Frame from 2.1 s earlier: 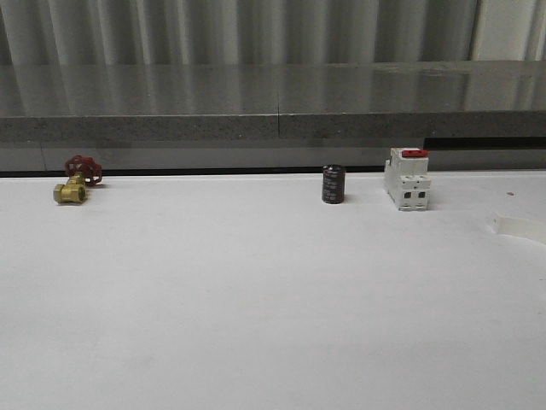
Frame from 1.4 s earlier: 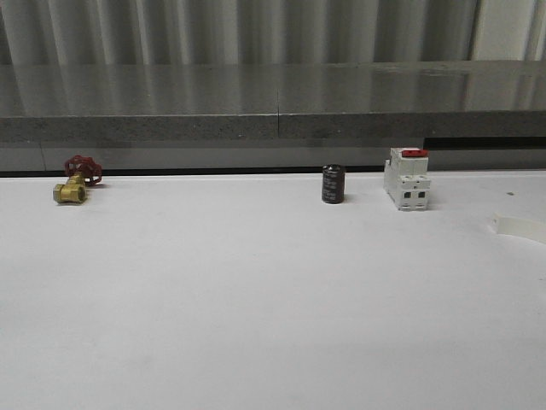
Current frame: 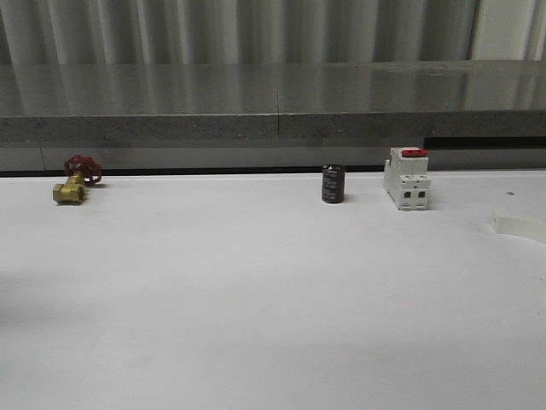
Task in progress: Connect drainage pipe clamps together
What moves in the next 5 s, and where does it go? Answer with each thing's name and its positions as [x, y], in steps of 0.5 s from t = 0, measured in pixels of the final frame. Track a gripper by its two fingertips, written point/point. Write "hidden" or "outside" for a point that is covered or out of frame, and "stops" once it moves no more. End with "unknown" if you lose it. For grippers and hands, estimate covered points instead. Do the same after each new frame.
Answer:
white half-ring pipe clamp: hidden hidden hidden [9, 212] [96, 232] [158, 249] [164, 254] stops
robot's left gripper: outside outside outside outside [79, 228]/[94, 226] [122, 257]/[152, 253] [100, 168]/[105, 168] outside outside stops

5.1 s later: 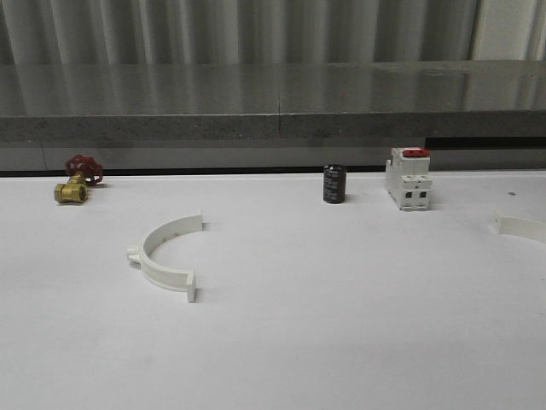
white half-ring pipe clamp: [543, 248] [543, 248] [543, 248] [540, 234] [440, 199] [343, 214] [253, 243] [239, 256] stops
robot's right gripper: outside outside outside outside [475, 203]/[498, 207] [343, 208]/[364, 211] [272, 241]/[291, 243] [256, 253]/[277, 255] [241, 230]/[285, 232] [328, 168]/[328, 168] [500, 153]/[500, 153]

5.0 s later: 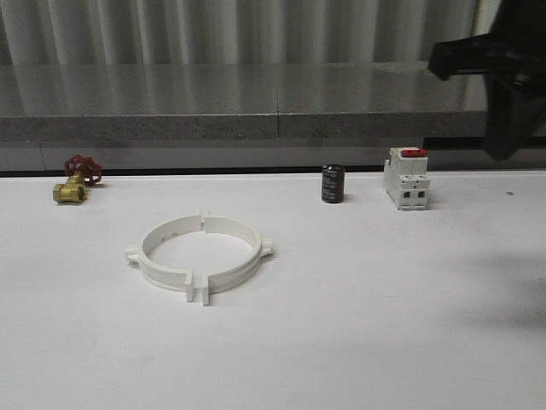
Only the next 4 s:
robot's right gripper: [500, 153]/[500, 153] outside outside stops

